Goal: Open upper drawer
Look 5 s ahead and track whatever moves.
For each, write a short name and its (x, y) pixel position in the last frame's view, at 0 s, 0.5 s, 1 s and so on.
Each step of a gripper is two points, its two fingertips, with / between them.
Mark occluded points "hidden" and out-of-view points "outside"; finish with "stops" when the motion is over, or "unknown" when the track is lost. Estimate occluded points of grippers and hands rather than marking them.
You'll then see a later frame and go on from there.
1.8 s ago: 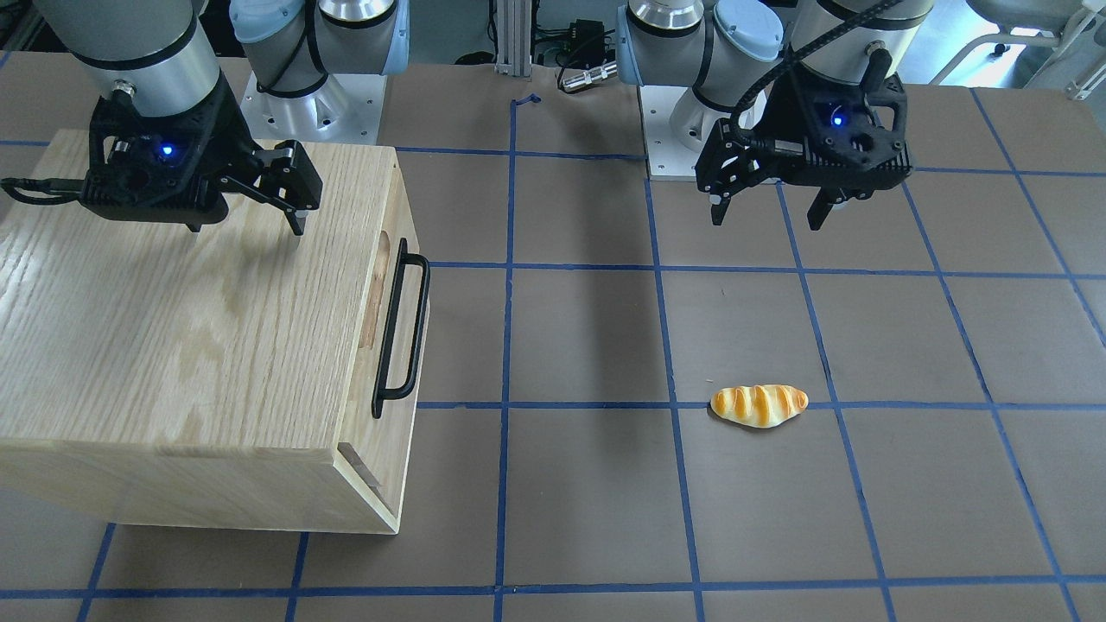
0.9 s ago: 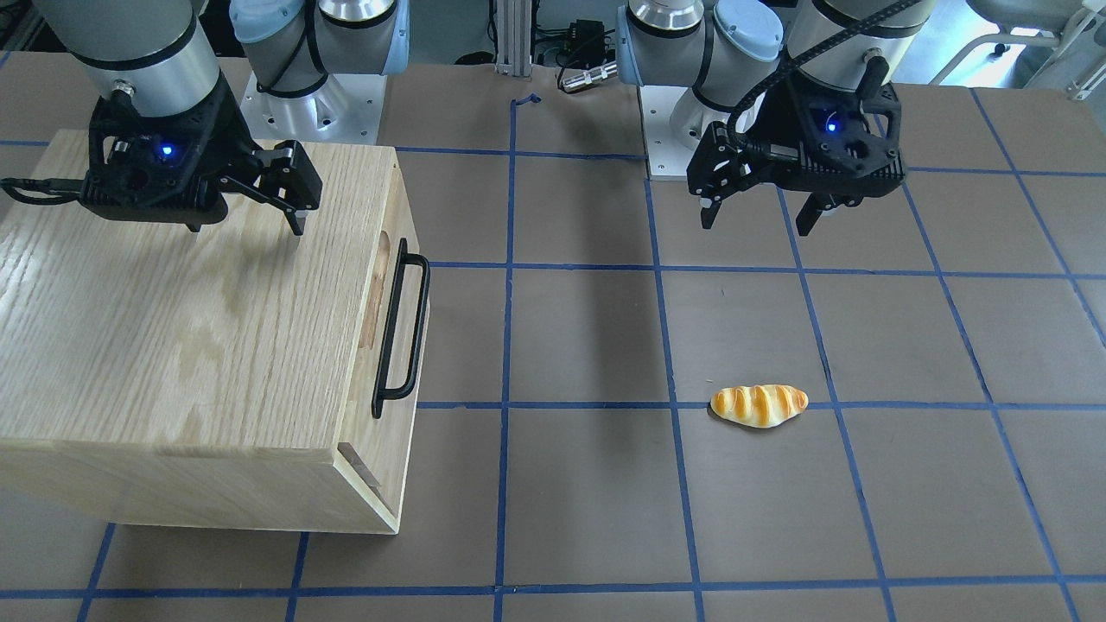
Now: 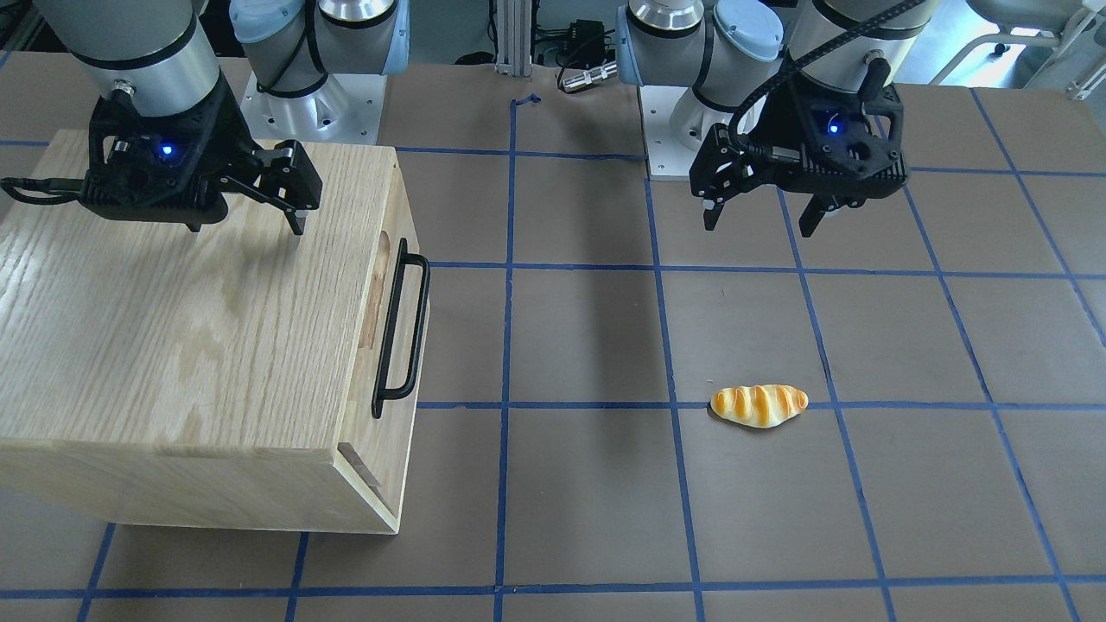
wooden drawer with black handle: (256, 333) (256, 333) (256, 333) (256, 333) (256, 333) (256, 333) (258, 333) (263, 333) (269, 333) (284, 333) (316, 333)
robot's left gripper: (797, 234)/(710, 229) (761, 273)/(679, 268) (689, 312)/(610, 310) (592, 343)/(514, 342) (508, 336)/(431, 328) (484, 338)/(408, 327) (475, 339)/(400, 327) (475, 343)/(400, 329) (490, 351)/(416, 337) (509, 360)/(435, 345) (541, 371)/(467, 359)

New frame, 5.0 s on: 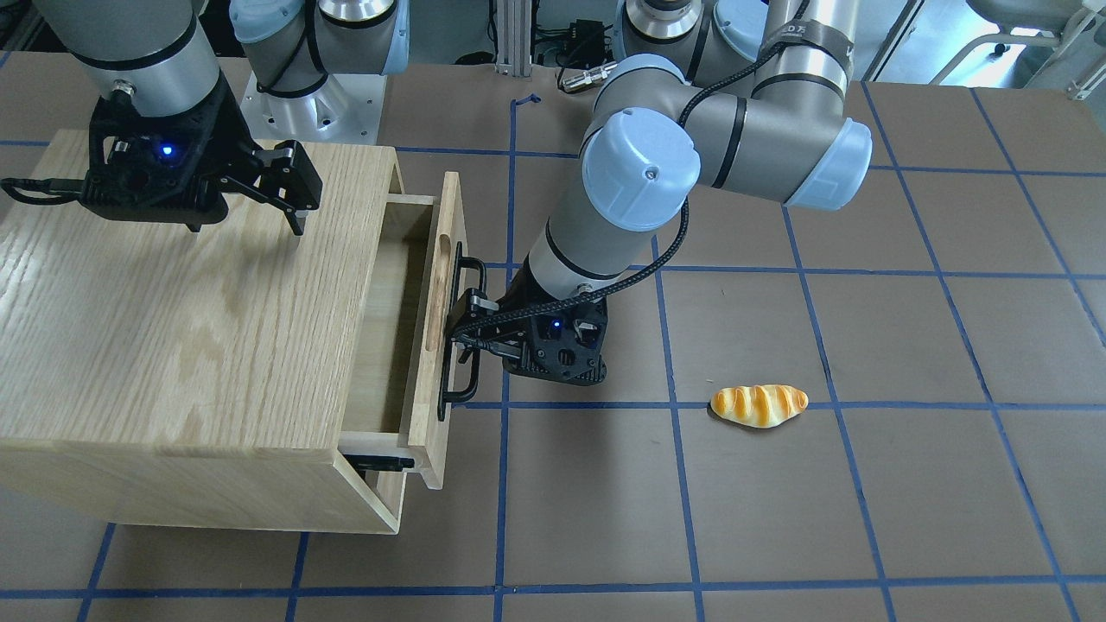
wooden drawer with black handle: (316, 333) (341, 334) (366, 335) (399, 336) (431, 337) (456, 337) (470, 338) (483, 339) stops
robot's left gripper: (542, 371)/(467, 359) (576, 372)/(503, 362) (602, 370)/(529, 359) (624, 375)/(551, 364) (657, 374)/(584, 363) (685, 368)/(613, 357) (700, 365)/(628, 354) (719, 331)/(645, 319) (790, 256)/(708, 245) (845, 219)/(756, 213) (847, 215)/(758, 210)

